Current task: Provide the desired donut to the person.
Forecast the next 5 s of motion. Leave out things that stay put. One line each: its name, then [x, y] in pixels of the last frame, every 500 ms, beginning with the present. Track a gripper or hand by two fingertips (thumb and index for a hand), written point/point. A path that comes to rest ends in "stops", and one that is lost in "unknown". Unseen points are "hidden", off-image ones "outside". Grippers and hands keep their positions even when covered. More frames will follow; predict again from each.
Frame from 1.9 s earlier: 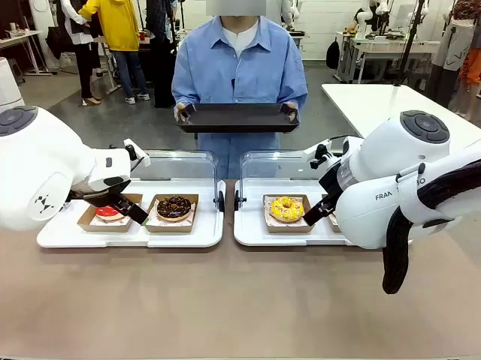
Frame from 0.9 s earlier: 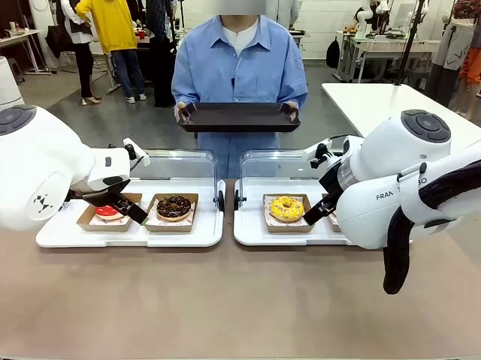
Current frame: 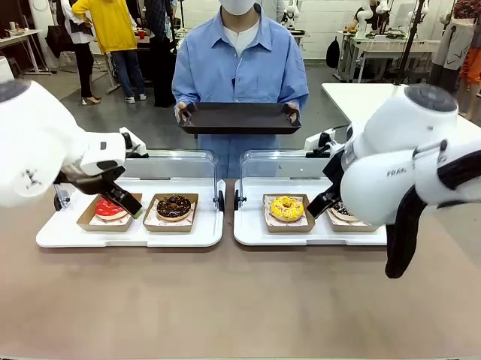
hand on the left: [189, 115]/[185, 122] [190, 115]/[186, 122] [190, 115]/[186, 122] [191, 115]/[187, 122] [193, 115]/[189, 123] [192, 115]/[188, 122] [190, 115]/[185, 122] [187, 115]/[183, 122] [186, 114]/[183, 121] [185, 108]/[180, 124] [118, 95]/[119, 116]
robot's left gripper: [138, 215]/[113, 199] [122, 171]/[95, 155] [116, 147]/[87, 130] [116, 148]/[87, 131] [122, 145]/[102, 129] [79, 124]/[91, 113] [19, 104]/[40, 94] [1, 114]/[24, 100] outside outside outside
robot's right gripper: [338, 199]/[312, 214] [349, 166]/[320, 179] [353, 144]/[321, 160] [353, 145]/[321, 160] [353, 141]/[325, 157] [360, 118]/[354, 124] [399, 110]/[419, 114] [420, 125]/[438, 131] [423, 121]/[442, 128] stops

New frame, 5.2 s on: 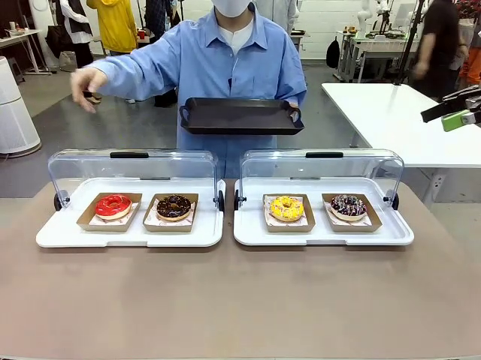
hand on the left: [92, 89]/[95, 112] [99, 114]/[94, 136] [97, 119]/[91, 141] [93, 119]/[87, 142] [90, 118]/[84, 142] [94, 117]/[88, 140] [101, 116]/[94, 139] [104, 117]/[97, 139] stops
hand on the right: [290, 105]/[294, 119] [287, 101]/[292, 117] [285, 100]/[290, 116] [283, 98]/[287, 115] [282, 98]/[285, 115] [285, 98]/[289, 115] [289, 97]/[293, 115] stops
robot's left gripper: outside outside outside outside outside outside/[16, 169] [14, 224]/[44, 199] [55, 227]/[76, 202] [63, 228]/[81, 202] [62, 228]/[81, 202] [68, 235]/[87, 211]

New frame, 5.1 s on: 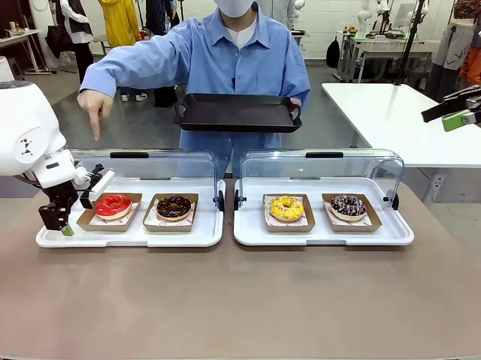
red glazed donut in a cardboard box: [110, 211] [110, 211] [110, 211] [110, 211] [110, 211] [110, 210] [109, 209] [99, 207] [81, 189] [73, 159] [74, 145]
hand on the left: [104, 117]/[98, 140] [106, 118]/[99, 142] [107, 119]/[99, 142] [106, 119]/[99, 142] [106, 119]/[98, 142] [105, 118]/[99, 141] [121, 114]/[113, 129] [159, 107]/[151, 117] [181, 104]/[174, 119] [181, 105]/[173, 118] [174, 110]/[163, 125]
robot's left gripper: [69, 235]/[88, 210] [72, 231]/[90, 208] [73, 237]/[90, 213] [75, 237]/[91, 216] [83, 231]/[87, 226] [84, 230]/[86, 227] [84, 225]/[84, 225] [67, 221]/[68, 221] [42, 205]/[42, 205] [32, 171]/[32, 170] [34, 162]/[35, 162]

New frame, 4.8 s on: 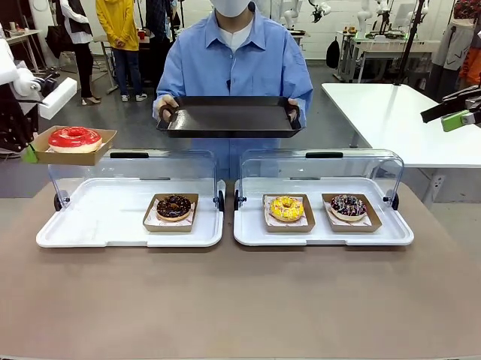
red glazed donut in a cardboard box: [73, 145] [74, 146] [75, 146] [79, 141] [99, 113] [150, 116] [176, 117] [178, 121] [178, 125] [176, 127] [174, 129]
hand on the left: [177, 106]/[168, 120] [169, 116]/[157, 133] [167, 119]/[155, 137] [165, 121]/[154, 139] [165, 121]/[154, 139] [165, 120]/[154, 138] [164, 119]/[154, 136] [163, 118]/[152, 135] [162, 118]/[152, 135] [160, 118]/[150, 134] [157, 118]/[148, 134]
hand on the right: [289, 101]/[292, 119] [290, 112]/[298, 132] [289, 116]/[296, 135] [288, 118]/[295, 137] [289, 118]/[295, 137] [289, 117]/[295, 135] [288, 115]/[294, 134] [286, 115]/[293, 133] [285, 114]/[292, 133] stops
robot's left gripper: [33, 160]/[34, 160] [35, 161]/[35, 161] [35, 160]/[36, 160] [36, 160]/[36, 159] [62, 127]/[62, 127] [129, 127]/[129, 127] [153, 125]/[154, 125] [155, 130]/[155, 129] [155, 137]/[156, 135] [156, 137]/[159, 129] [153, 138]/[160, 121]

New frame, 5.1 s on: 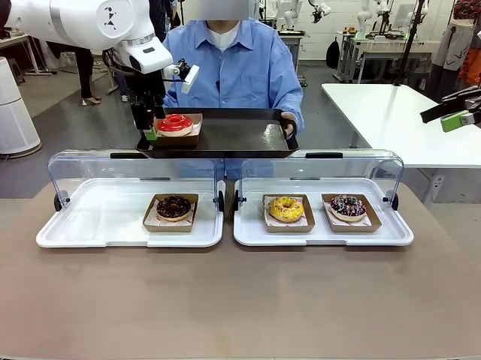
red glazed donut in a cardboard box: [174, 129] [173, 130] [174, 128] [182, 116] [192, 113] [194, 118] [195, 120] [194, 119] stops
hand on the left: [156, 118]/[148, 133] [153, 117]/[147, 132] [151, 115]/[147, 130] [160, 106]/[156, 121] [174, 107]/[170, 119] [182, 110]/[175, 122] [185, 110]/[176, 124] [184, 110]/[176, 123] stops
hand on the right: [282, 115]/[289, 133] [281, 113]/[288, 132] [280, 112]/[288, 130] [278, 104]/[287, 120] [279, 105]/[288, 117] [278, 110]/[285, 123] [278, 111]/[285, 124] [277, 111]/[284, 125] [277, 111]/[284, 126] [282, 114]/[285, 127] [323, 112]/[327, 121]
robot's left gripper: [152, 138]/[161, 119] [143, 138]/[154, 118] [66, 161]/[91, 138] [29, 180]/[54, 153] [31, 181]/[57, 154] [31, 181]/[57, 154] [25, 171]/[46, 144] [8, 179]/[28, 153] outside/[21, 161] stops

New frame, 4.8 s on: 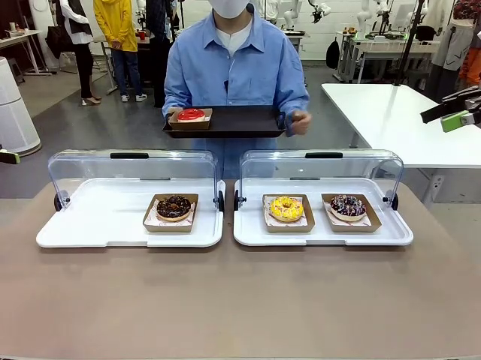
hand on the right: [293, 118]/[295, 129] [368, 103]/[374, 110] [355, 122]/[368, 147] [352, 123]/[367, 146] [351, 121]/[371, 142] [348, 119]/[365, 141] [351, 118]/[367, 141] stops
robot's right gripper: [424, 119]/[442, 126] [424, 119]/[442, 126] [424, 119]/[442, 126] [424, 119]/[442, 126] [424, 120]/[441, 128] [405, 138]/[420, 159] [386, 181]/[400, 204] [381, 188]/[393, 211] [381, 186]/[393, 209] [379, 199]/[392, 223] [372, 204]/[383, 229]

